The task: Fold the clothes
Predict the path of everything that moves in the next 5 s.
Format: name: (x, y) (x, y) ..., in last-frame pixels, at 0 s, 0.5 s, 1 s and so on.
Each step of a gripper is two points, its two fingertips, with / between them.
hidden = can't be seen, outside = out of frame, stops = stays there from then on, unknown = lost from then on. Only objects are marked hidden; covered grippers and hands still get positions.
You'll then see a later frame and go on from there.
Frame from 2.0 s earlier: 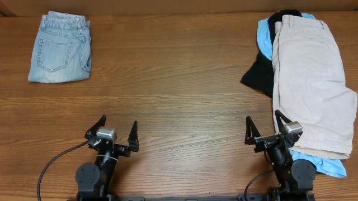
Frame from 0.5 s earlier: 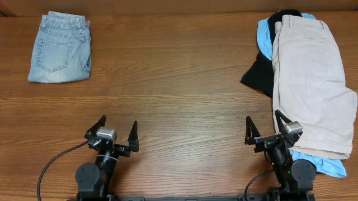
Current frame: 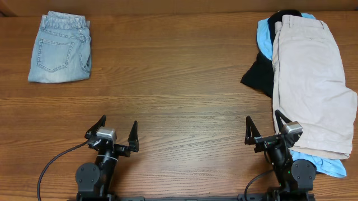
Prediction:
robot's left gripper: (106, 116)/(135, 121) (106, 116)/(135, 121) (106, 116)/(135, 121) (106, 116)/(135, 121) (106, 116)/(135, 121) (106, 116)/(135, 121) (106, 116)/(135, 121) (106, 116)/(135, 121) (107, 116)/(137, 123) (100, 96)/(132, 103) (103, 83)/(133, 88)
robot's right gripper: (248, 117)/(275, 111) (248, 117)/(275, 111) (248, 117)/(275, 111) (248, 117)/(275, 111) (248, 117)/(275, 111) (248, 117)/(275, 111) (248, 117)/(275, 111) (248, 117)/(275, 111) (250, 116)/(278, 108) (268, 94)/(304, 86) (257, 58)/(289, 55)

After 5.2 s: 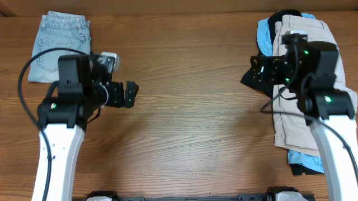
beige shorts: (312, 89) (312, 89) (312, 89) (312, 89) (312, 89) (312, 89) (312, 89) (304, 87) (241, 95) (216, 100) (216, 100)
robot's left gripper: (108, 82)/(137, 86) (113, 73)/(139, 77) (114, 73)/(140, 76) (114, 69)/(140, 73) (114, 69)/(140, 73) (114, 69)/(140, 73) (114, 69)/(140, 72) (81, 47)/(112, 48) (59, 50)/(90, 47) (79, 49)/(107, 49) (150, 61)/(170, 71)
robot's right gripper: (251, 60)/(280, 58) (288, 64)/(314, 69) (282, 82)/(301, 85) (277, 86)/(295, 89) (279, 88)/(295, 90) (277, 93)/(293, 95) (287, 94)/(288, 94) (281, 59)/(281, 59) (153, 115)/(159, 110) (181, 90)/(199, 85) (236, 62)/(256, 66)

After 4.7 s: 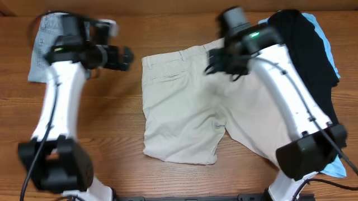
beige shorts: (216, 100) (216, 100) (216, 100) (183, 99) (159, 98) (159, 98) (160, 97) (166, 98) (177, 100) stops
robot's left gripper: (111, 53)/(136, 57) (162, 69)/(181, 81) (160, 71)/(179, 83) (119, 72)/(142, 75) (93, 91)/(117, 86) (99, 57)/(124, 54) (98, 53)/(124, 52) (101, 52)/(127, 52) (120, 45)/(144, 52) (149, 57)/(168, 69) (152, 71)/(174, 75)
robot's right gripper: (213, 68)/(233, 69) (236, 66)/(256, 70) (235, 69)/(254, 73) (234, 66)/(253, 70) (221, 83)/(238, 88) (195, 119)/(212, 117) (195, 149)/(197, 148) (224, 136)/(224, 136) (252, 126)/(263, 130) (253, 76)/(275, 86) (249, 70)/(270, 80)

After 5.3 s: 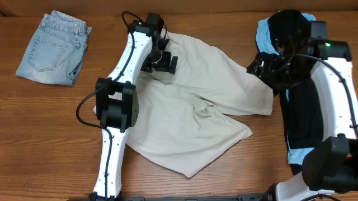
beige shorts: (180, 100) (165, 103) (150, 106) (150, 106) (151, 104) (154, 105) (154, 106) (154, 106) (154, 106) (155, 105) (153, 102)
robot's left gripper: (151, 71)/(173, 72) (111, 81)/(134, 75) (104, 88)/(128, 83) (89, 51)/(116, 45) (86, 50)/(114, 44) (86, 50)/(114, 44) (90, 53)/(118, 49) (127, 60)/(155, 63) (128, 91)/(157, 95) (135, 107)/(160, 110) (139, 96)/(164, 99)
robot's right gripper: (246, 72)/(268, 81) (233, 73)/(258, 82) (227, 97)/(248, 105) (208, 129)/(222, 131) (226, 134)/(226, 134) (199, 115)/(216, 117) (211, 130)/(228, 131) (217, 133)/(234, 137) (208, 147)/(221, 149) (220, 149)/(220, 149) (205, 123)/(205, 123)

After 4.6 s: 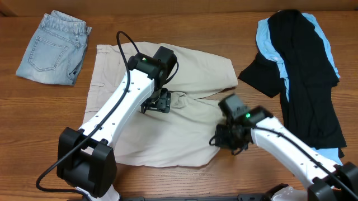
robot's left gripper: (135, 105)/(160, 108) (139, 95)/(164, 98) (139, 90)/(165, 92) (134, 89)/(161, 91) (133, 89)/(161, 92) (120, 96)/(148, 99) (98, 110)/(127, 107) (84, 145)/(106, 128) (82, 162)/(92, 140) (87, 159)/(94, 144) (90, 153)/(91, 150)
robot's right gripper: (220, 144)/(220, 144) (203, 126)/(203, 126) (205, 119)/(221, 121) (206, 143)/(220, 143) (205, 140)/(213, 140) (228, 153)/(231, 154) (231, 132)/(243, 135) (222, 134)/(249, 144) (219, 141)/(245, 151) (218, 145)/(240, 153) (211, 162)/(228, 165)

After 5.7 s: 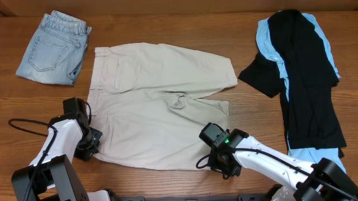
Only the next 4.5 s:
beige shorts: (158, 107) (158, 99) (160, 92) (158, 101) (156, 100) (157, 95) (158, 91) stops
robot's left gripper: (90, 152)/(91, 151) (86, 142)/(87, 141) (77, 128)/(77, 127) (69, 123)/(69, 123) (75, 106)/(75, 105) (82, 81)/(84, 79) (70, 79)/(93, 63) (67, 93)/(94, 77) (54, 108)/(86, 90) (76, 104)/(104, 92)
robot's right gripper: (218, 169)/(222, 170) (230, 138)/(230, 138) (247, 129)/(247, 129) (245, 116)/(245, 116) (222, 78)/(222, 78) (217, 63)/(217, 63) (228, 60)/(252, 65) (222, 77)/(247, 78) (224, 76)/(250, 76) (223, 76)/(249, 75)

